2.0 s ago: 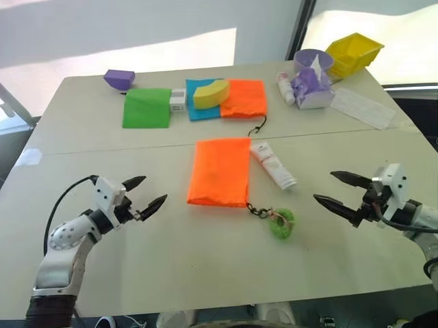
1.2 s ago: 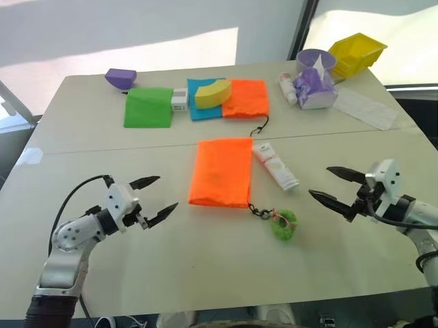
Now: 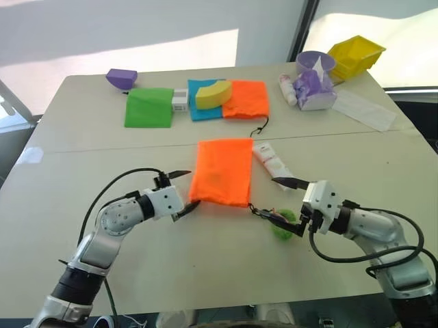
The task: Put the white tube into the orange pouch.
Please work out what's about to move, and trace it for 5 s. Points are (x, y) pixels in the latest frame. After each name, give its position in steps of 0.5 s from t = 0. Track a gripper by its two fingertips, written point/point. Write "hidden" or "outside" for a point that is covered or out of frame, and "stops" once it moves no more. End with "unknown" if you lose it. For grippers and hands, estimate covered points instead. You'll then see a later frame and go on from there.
orange drawstring pouch: (221, 172) (222, 170) (226, 171) (227, 171) (227, 171) (227, 170) (227, 170) (227, 170) (228, 170) (230, 170) (230, 167)
white tube: (274, 165) (274, 165) (274, 165) (273, 165) (272, 165) (271, 166) (271, 166) (270, 165) (264, 169) (254, 212) (258, 205)
left gripper: (192, 172)/(201, 201) (198, 189)/(196, 195) (205, 190)/(206, 196) (209, 191)/(212, 197) (214, 193)/(217, 197) (213, 192)/(216, 197) (212, 193)/(215, 197) (211, 194)/(214, 199) (213, 192)/(216, 197) (213, 186)/(217, 192) (216, 183)/(220, 189)
right gripper: (271, 179)/(257, 211) (272, 179)/(257, 210) (286, 161)/(266, 181) (286, 166)/(268, 180) (287, 171)/(273, 181) (288, 171)/(271, 185) (289, 173)/(273, 188) (289, 174)/(275, 186) (289, 179)/(272, 191) (285, 215)/(271, 236) (289, 210)/(275, 229)

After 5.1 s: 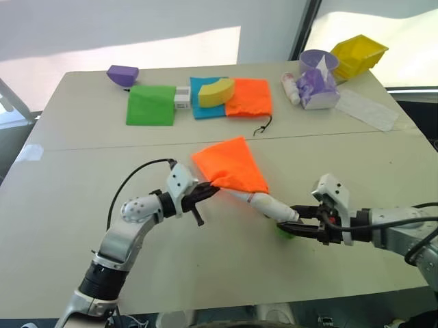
orange drawstring pouch: (230, 166) (230, 163) (231, 161) (231, 160) (231, 160) (230, 161) (229, 165) (229, 168) (225, 166) (220, 164) (216, 163)
white tube: (260, 201) (266, 196) (271, 191) (275, 187) (274, 184) (266, 182) (253, 178) (240, 175) (228, 169) (222, 166) hidden
green fuzzy ring: (287, 224) (287, 221) (286, 219) (283, 214) (277, 201) (273, 196) (271, 195) (269, 194) (266, 192) (262, 190) (259, 189)
left gripper: (216, 182)/(220, 188) (218, 177)/(221, 182) (218, 172)/(222, 175) (220, 169)/(223, 172) (222, 175)/(226, 178) (222, 180)/(225, 184) (222, 184)/(226, 189) (222, 189)/(226, 193) stops
right gripper: (289, 207)/(276, 225) (295, 202)/(282, 219) (301, 198)/(288, 215) (305, 194)/(292, 211) (303, 191)/(289, 207) (295, 190)/(281, 204) (281, 186)/(267, 198) (267, 182)/(253, 191) (256, 179)/(243, 188) (250, 176)/(240, 185) (242, 174)/(231, 186)

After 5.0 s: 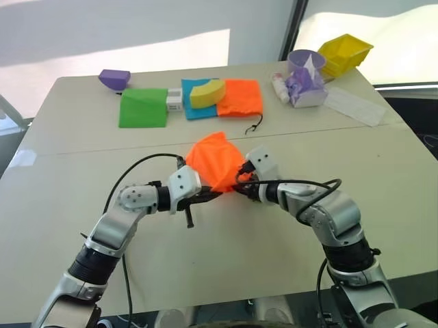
orange drawstring pouch: (216, 163) (216, 163) (217, 163) (217, 163) (218, 163) (219, 164) (220, 166) (224, 169) (227, 172) stops
green fuzzy ring: (259, 189) (258, 190) (263, 186) (265, 183) (265, 184) (268, 185) (272, 180) (286, 166) (293, 154) (286, 157) (291, 149)
left gripper: (219, 188)/(223, 192) (215, 186)/(218, 190) (213, 186)/(217, 190) (213, 186)/(216, 190) (212, 186)/(215, 190) (206, 184)/(211, 193) (211, 165)/(223, 193) (248, 157)/(259, 186) (263, 152)/(273, 182) (272, 151)/(283, 180) (275, 161)/(280, 175)
right gripper: (242, 174)/(231, 186) (243, 175)/(225, 189) (258, 179)/(239, 195) (267, 183)/(248, 198) (266, 182)/(253, 192) (271, 184)/(267, 190) (272, 180)/(267, 186) (281, 166)/(276, 171) (285, 156)/(280, 160) (279, 160)/(273, 165) (283, 151)/(278, 156)

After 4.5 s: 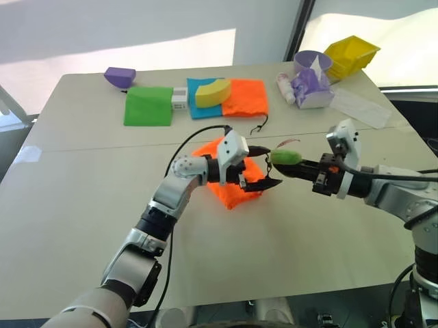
green fuzzy ring: (286, 157) (291, 149) (296, 142) (305, 138) (307, 134) (302, 140) (298, 144) (296, 152) (299, 162) (313, 179) (318, 196)
left gripper: (272, 151)/(283, 180) (275, 161)/(280, 175) (274, 172)/(276, 175) (263, 187)/(265, 191) (267, 178)/(270, 187) (264, 144)/(274, 175) (278, 152)/(286, 182) (283, 166)/(285, 170) (280, 186)/(281, 189) (269, 199)/(271, 202) (262, 199)/(263, 202)
right gripper: (279, 160)/(273, 165) (283, 151)/(278, 156) (290, 143)/(285, 148) (301, 139)/(296, 144) (302, 135)/(298, 140) (293, 141)/(288, 146) (289, 145)/(284, 150) (289, 155)/(284, 160) (297, 165)/(292, 170) (312, 180)/(308, 185) (320, 196)/(317, 201)

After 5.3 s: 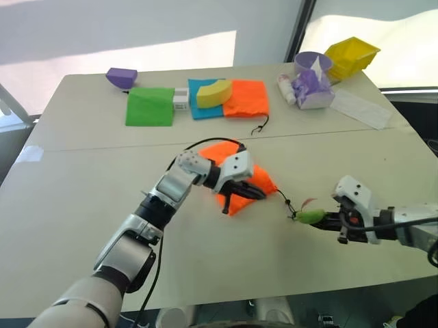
orange drawstring pouch: (236, 178) (238, 179) (240, 180) (242, 181) (243, 182) (239, 181) (238, 181) (235, 180) (227, 181) (223, 181) (223, 182)
green fuzzy ring: (310, 217) (306, 234) (305, 241) (313, 232) (321, 223) (311, 209) (307, 206) (303, 206) (288, 213) (276, 218) (277, 220)
left gripper: (265, 194)/(266, 197) (274, 203)/(274, 206) (286, 203)/(282, 216) (267, 188)/(266, 209) (248, 172)/(251, 201) (226, 188)/(231, 215) (217, 197)/(227, 220) (216, 197)/(227, 220) (211, 188)/(222, 211) (211, 182)/(220, 206) (213, 186)/(219, 212)
right gripper: (311, 217)/(307, 221) (308, 232)/(303, 238) (307, 238)/(302, 246) (314, 224)/(307, 238) (321, 210)/(313, 231) (304, 189)/(294, 210) (282, 184)/(270, 200) (274, 188)/(265, 197) (255, 199)/(249, 205) (249, 202)/(241, 215) (276, 195)/(267, 218)

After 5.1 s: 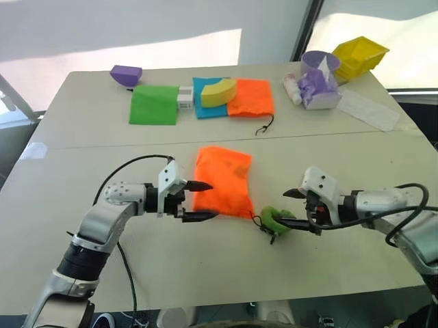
green fuzzy ring: (278, 221) (279, 225) (277, 204) (288, 198) (287, 195) (287, 193) (287, 191) (286, 190) (292, 201) (288, 203) (283, 205)
left gripper: (214, 187)/(219, 213) (218, 185)/(224, 212) (242, 178)/(248, 206) (276, 186)/(277, 221) (281, 197)/(282, 231) (280, 204)/(281, 225) (278, 208)/(279, 220) (268, 214)/(268, 218) stops
right gripper: (283, 194)/(274, 219) (282, 209)/(278, 225) (279, 197)/(276, 202) (289, 193)/(287, 197) (288, 189)/(285, 193) (289, 188)/(286, 191) (289, 184)/(286, 188) (290, 182)/(287, 186) (295, 196)/(291, 201) (289, 198)/(283, 207) (284, 200)/(276, 214)

